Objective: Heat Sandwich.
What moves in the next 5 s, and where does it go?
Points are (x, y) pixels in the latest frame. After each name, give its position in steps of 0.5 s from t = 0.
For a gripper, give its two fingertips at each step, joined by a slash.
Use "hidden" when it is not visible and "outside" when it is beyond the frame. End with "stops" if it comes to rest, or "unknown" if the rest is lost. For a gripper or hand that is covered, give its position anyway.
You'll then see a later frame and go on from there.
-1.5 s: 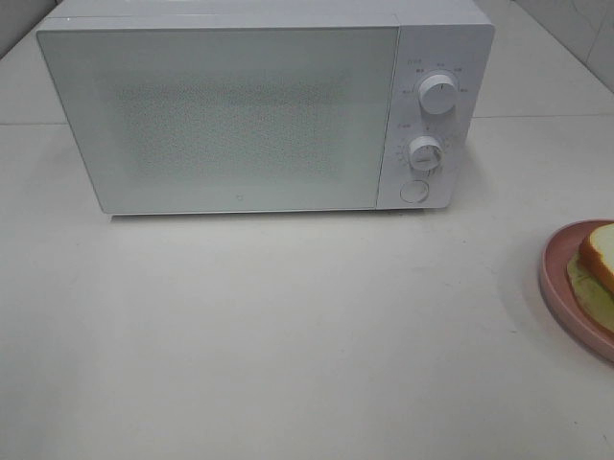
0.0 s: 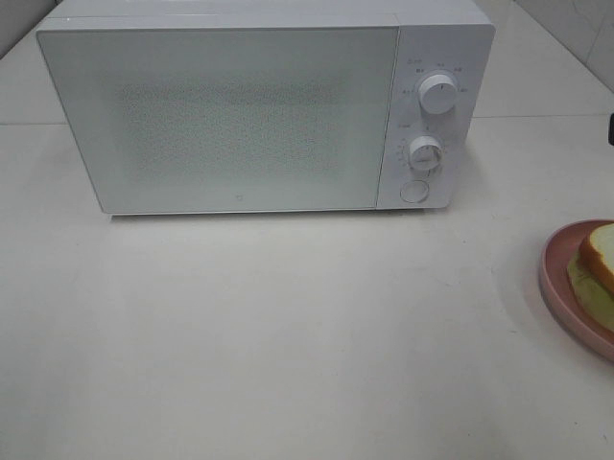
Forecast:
black robot gripper: (610, 139)/(612, 119) (546, 133)/(575, 100) (509, 161)/(534, 119) (478, 198)/(493, 147) (441, 241)/(452, 188) (415, 268)/(429, 219) (426, 253)/(435, 212) (459, 228)/(450, 196) (461, 243)/(461, 207) (460, 234)/(460, 221) (447, 246)/(447, 238)

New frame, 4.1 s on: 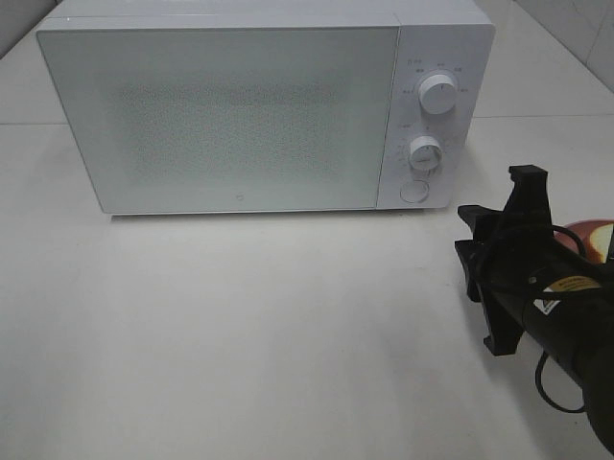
white microwave door: (228, 121) (228, 121) (228, 121) (228, 121) (228, 121) (228, 121) (228, 121) (228, 121) (215, 146) (172, 195) (138, 214)
black robot gripper: (460, 247)/(462, 210) (460, 231)/(460, 223) (444, 249)/(444, 241) (412, 241)/(413, 233) (412, 216)/(413, 209) (412, 196)/(413, 189) stops

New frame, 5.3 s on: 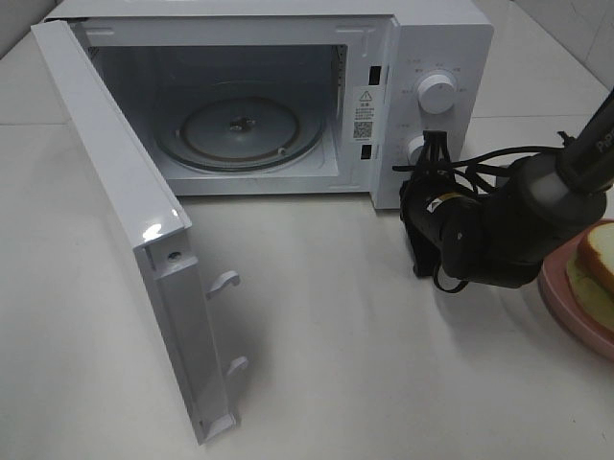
black robot gripper: (410, 193)/(411, 186) (410, 194)/(411, 187) (408, 209)/(410, 203) (412, 236)/(415, 230) (429, 257)/(437, 249) (494, 260)/(504, 248) (560, 262)/(572, 248) (588, 266)/(612, 250) (562, 279)/(612, 265) (534, 312)/(611, 298) (530, 324)/(603, 309)

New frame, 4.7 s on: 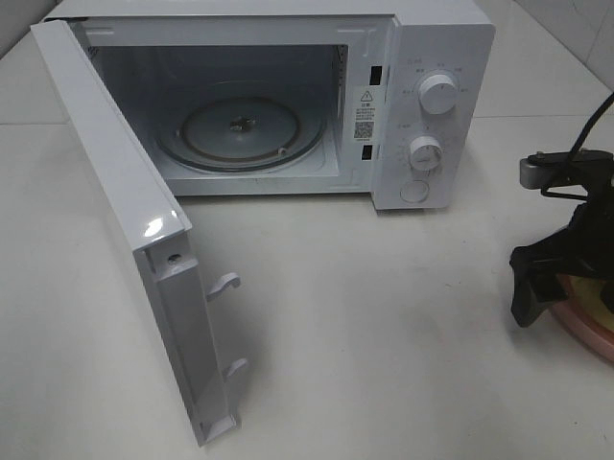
pink plate with sandwich: (597, 287) (599, 291) (601, 294) (603, 296) (604, 292) (605, 289) (606, 283) (606, 272) (594, 265) (574, 262) (536, 264)
black robot gripper: (522, 322)/(610, 308) (535, 325)/(599, 310) (547, 327)/(587, 312) (559, 330)/(578, 313) (566, 329)/(583, 313) (574, 328)/(587, 312) (579, 326)/(591, 310) (579, 318)/(591, 302) (578, 318)/(588, 303) (574, 322)/(583, 307) (550, 329)/(557, 311)

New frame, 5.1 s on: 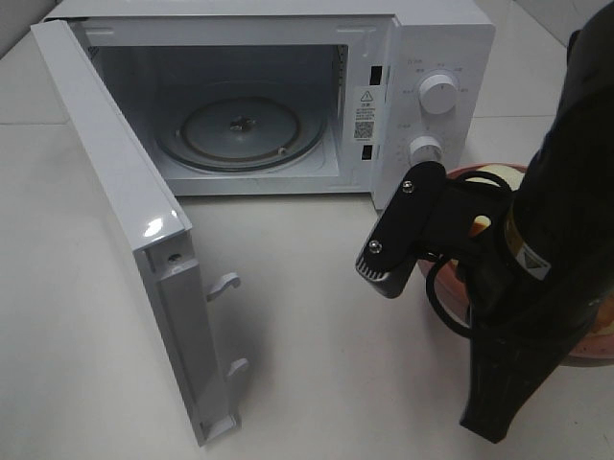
pink plate with sandwich: (528, 264) (489, 238) (453, 228) (416, 219) (380, 209) (365, 202) (336, 190) (297, 176) (269, 168) (250, 158) (235, 152)
black robot gripper: (545, 331)/(551, 311) (532, 295)/(536, 278) (508, 277)/(512, 261) (484, 259)/(488, 244) (460, 241)/(464, 227) (449, 233)/(454, 218) (415, 218)/(420, 204) (363, 202)/(368, 188) (327, 190)/(332, 177) (302, 179)/(306, 166) (281, 170)/(285, 158)

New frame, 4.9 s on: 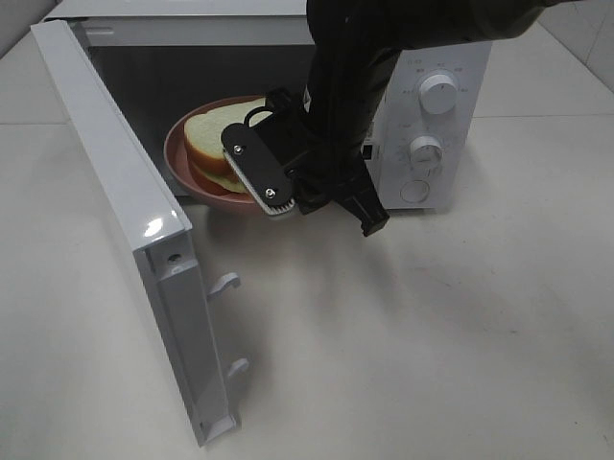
pink plate with sandwich: (238, 154) (224, 143) (217, 132) (224, 138) (228, 134) (230, 125) (231, 115) (231, 120) (230, 126) stops
black robot gripper: (284, 172)/(288, 160) (269, 159)/(272, 148) (257, 149)/(261, 137) (256, 155)/(260, 143) (256, 153)/(259, 142) (256, 147)/(260, 136) (257, 141)/(261, 129) (256, 145)/(259, 125) (254, 149)/(256, 120) (264, 151)/(265, 118) (277, 156)/(277, 119)

